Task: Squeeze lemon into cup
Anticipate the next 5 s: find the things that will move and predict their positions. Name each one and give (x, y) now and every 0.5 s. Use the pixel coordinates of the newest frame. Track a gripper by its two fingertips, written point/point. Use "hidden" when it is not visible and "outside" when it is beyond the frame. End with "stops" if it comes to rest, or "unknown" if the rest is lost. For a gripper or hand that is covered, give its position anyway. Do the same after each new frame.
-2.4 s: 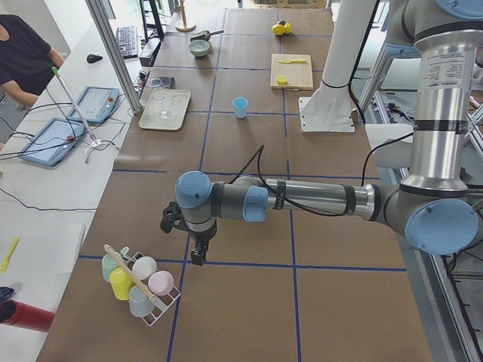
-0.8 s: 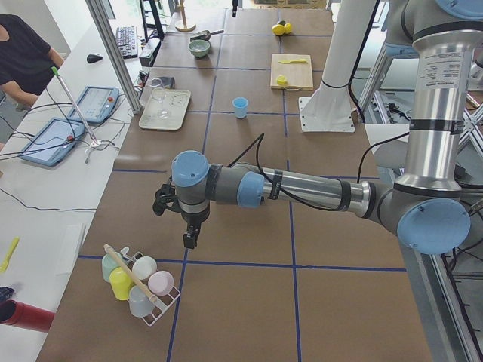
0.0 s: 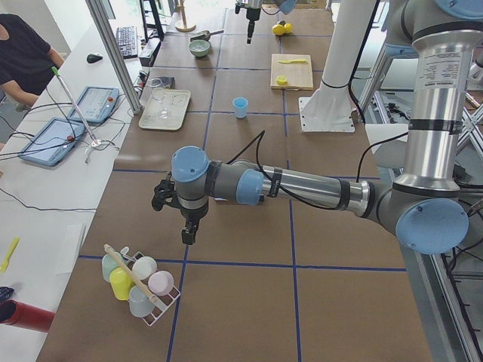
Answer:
robot's right gripper: (249, 46)/(250, 41) (263, 61)/(264, 54) (270, 78)/(271, 70) (274, 82)/(275, 74) (277, 81)/(278, 73) (279, 84)/(280, 76) stops

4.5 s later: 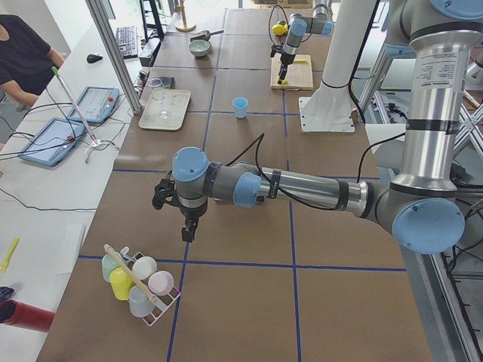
yellow lemon slice: (281, 78) (281, 78) (281, 78) (281, 78) (281, 78) (282, 77) (283, 71) (276, 70) (262, 71) (253, 82) (245, 94)
robot's right gripper: (279, 86)/(280, 78) (279, 86)/(280, 78) (279, 86)/(280, 78) (280, 86)/(280, 79) (279, 86)/(280, 80) (280, 85)/(280, 80) (280, 78)/(280, 73) (276, 73)/(277, 68) (256, 78)/(258, 73) (242, 94)/(244, 88) (239, 102)/(242, 95)

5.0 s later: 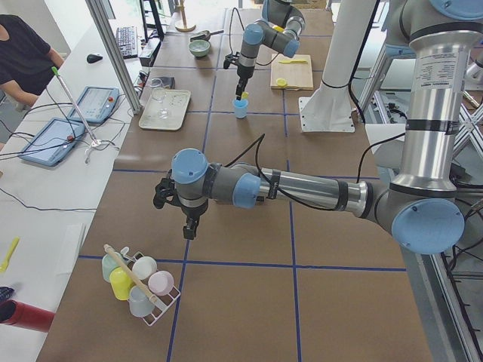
robot's left gripper: (193, 235)/(201, 210) (193, 235)/(201, 210) (193, 235)/(201, 210) (191, 227)/(198, 203) (203, 203)/(208, 181) (215, 185)/(217, 165) (224, 196)/(227, 177) (229, 205)/(231, 186) (231, 206)/(233, 188) (232, 206)/(235, 188) (234, 206)/(236, 191)
robot's right gripper: (239, 102)/(242, 96) (240, 104)/(243, 97) (240, 105)/(244, 95) (237, 96)/(242, 86) (233, 71)/(236, 61) (227, 52)/(227, 44) (230, 28)/(228, 22) (233, 23)/(231, 17) stops

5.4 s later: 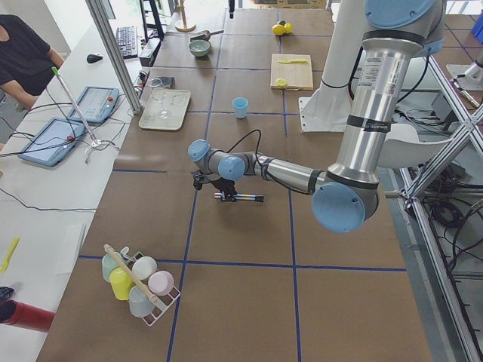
steel muddler with black tip: (239, 198) (222, 174) (204, 150) (205, 119) (211, 84) (218, 80) (226, 83) (233, 85) (234, 89) stops
robot's left gripper: (235, 202)/(236, 196) (223, 185)/(224, 180) (194, 146)/(197, 142) (190, 111)/(193, 108) (203, 83)/(206, 79) (217, 74)/(219, 69) (224, 83)/(226, 79) (229, 86)/(231, 82) (232, 86)/(234, 82) (231, 91)/(234, 88) (232, 96)/(234, 92)

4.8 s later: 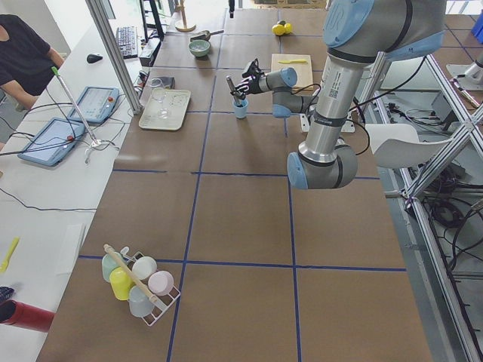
steel muddler with black tip: (235, 94) (234, 89) (233, 84) (234, 90) (236, 106) (238, 123) (239, 142) (238, 162) (236, 168) (235, 174) (234, 180)
robot's left gripper: (231, 94)/(234, 90) (233, 97)/(235, 93) (232, 89)/(234, 85) (222, 76)/(225, 72) (219, 94)/(222, 90) (231, 123)/(233, 118) (238, 144)/(238, 140) (233, 168)/(234, 164) (232, 183)/(233, 179) stops

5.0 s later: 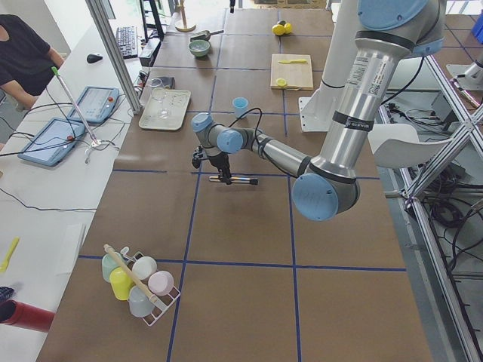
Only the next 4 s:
robot's left gripper: (230, 185)/(230, 180) (228, 186)/(230, 172) (211, 167)/(214, 151) (186, 168)/(194, 150) (177, 210)/(189, 189) (191, 243)/(202, 219) (199, 260)/(207, 234) (200, 272)/(205, 244) (201, 273)/(205, 244)
robot's right gripper: (233, 16)/(232, 10) (233, 16)/(232, 11) (233, 16)/(233, 11) (233, 13)/(233, 8) (236, 8)/(236, 2) stops

